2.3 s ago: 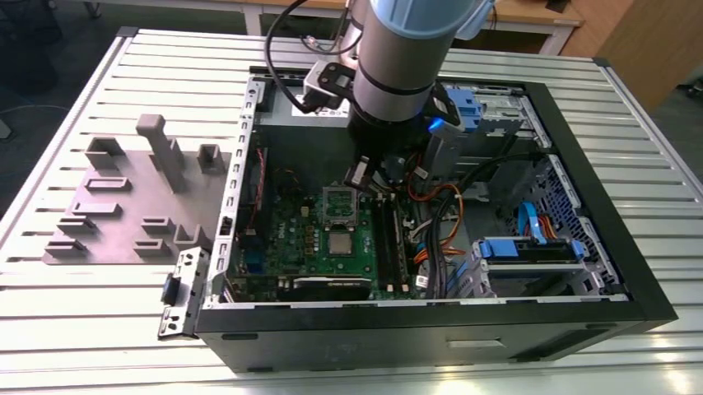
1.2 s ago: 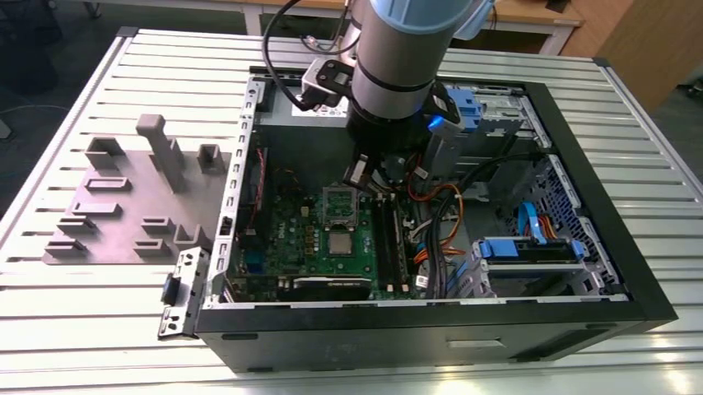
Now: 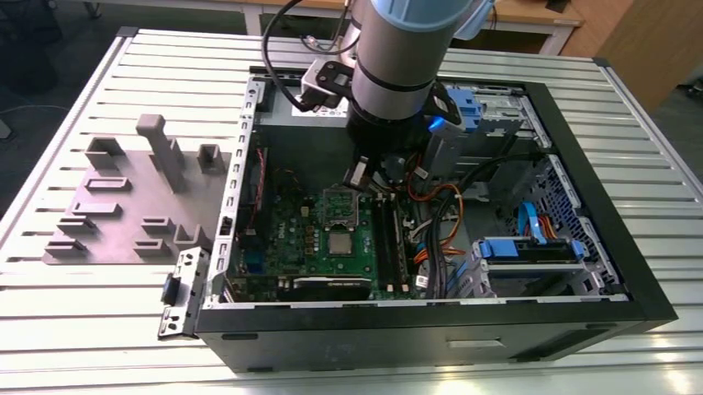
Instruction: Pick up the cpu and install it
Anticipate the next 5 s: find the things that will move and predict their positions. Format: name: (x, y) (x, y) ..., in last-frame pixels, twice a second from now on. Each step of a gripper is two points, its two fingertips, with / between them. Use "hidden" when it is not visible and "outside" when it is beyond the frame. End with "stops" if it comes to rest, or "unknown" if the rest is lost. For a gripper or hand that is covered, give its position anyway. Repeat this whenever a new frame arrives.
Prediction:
gripper: (365, 186)/(365, 186) (366, 186)/(365, 186) (365, 187)/(365, 187) (365, 188)/(365, 189) (366, 190)/(365, 191) (366, 192)/(365, 192) (366, 194)/(366, 194) (366, 196)/(366, 196) (366, 198)/(366, 198) stops

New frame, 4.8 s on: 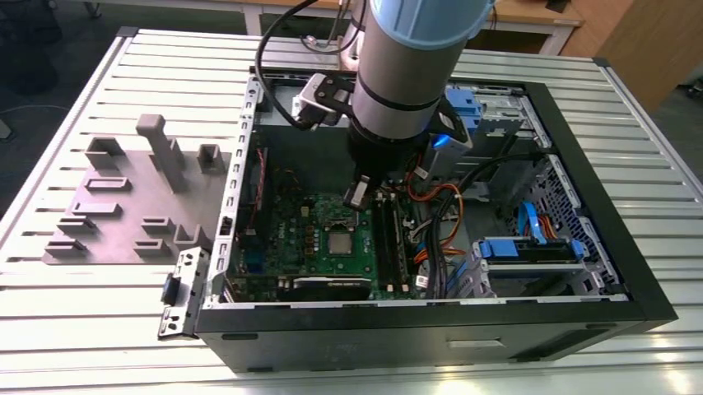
metal CPU socket load plate: (341, 218) (341, 220) (341, 228) (341, 245) stops
gripper: (367, 202)/(366, 203) (367, 205)/(367, 205) (367, 208)/(367, 208) (367, 210)/(367, 210) (367, 211)/(367, 212) (362, 213)/(362, 213) (356, 214)/(356, 215) (356, 217)/(356, 217) stops

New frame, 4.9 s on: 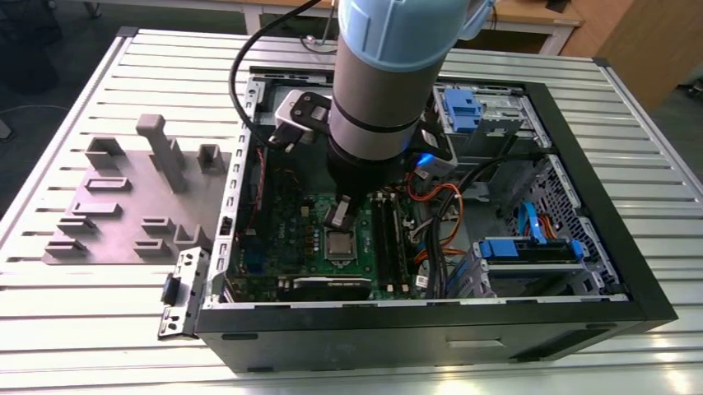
gripper: (352, 219)/(352, 219) (352, 219)/(352, 219) (352, 216)/(351, 216) (352, 208)/(352, 209) (352, 207)/(352, 208) (352, 207)/(352, 208) (356, 207)/(356, 208) (355, 208)/(355, 208) (355, 208)/(355, 209) (358, 206)/(358, 206) (364, 204)/(364, 204)

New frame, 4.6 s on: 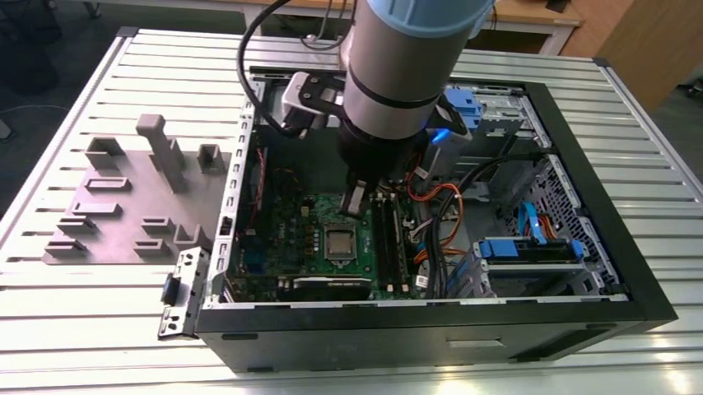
gripper: (359, 205)/(359, 206) (365, 204)/(365, 204) (370, 201)/(370, 201) (370, 199)/(370, 200) (369, 198)/(369, 199) (369, 194)/(368, 195) (369, 196)/(369, 196) (370, 194)/(370, 194) stops

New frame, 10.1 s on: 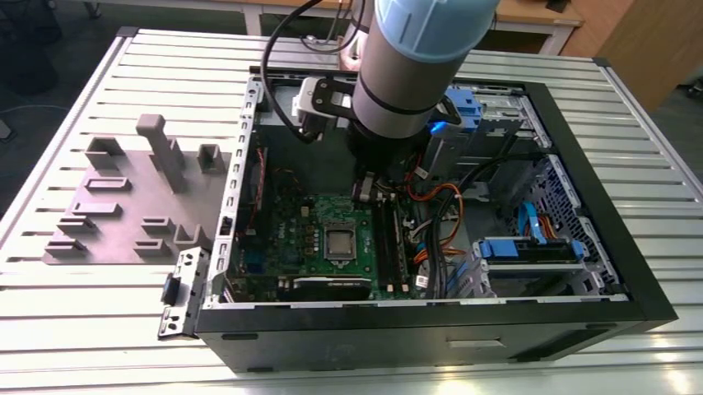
gripper: (362, 188)/(362, 188) (362, 188)/(362, 189) (362, 191)/(362, 191) (363, 194)/(363, 194) (363, 197)/(363, 197) (363, 200)/(363, 200) stops

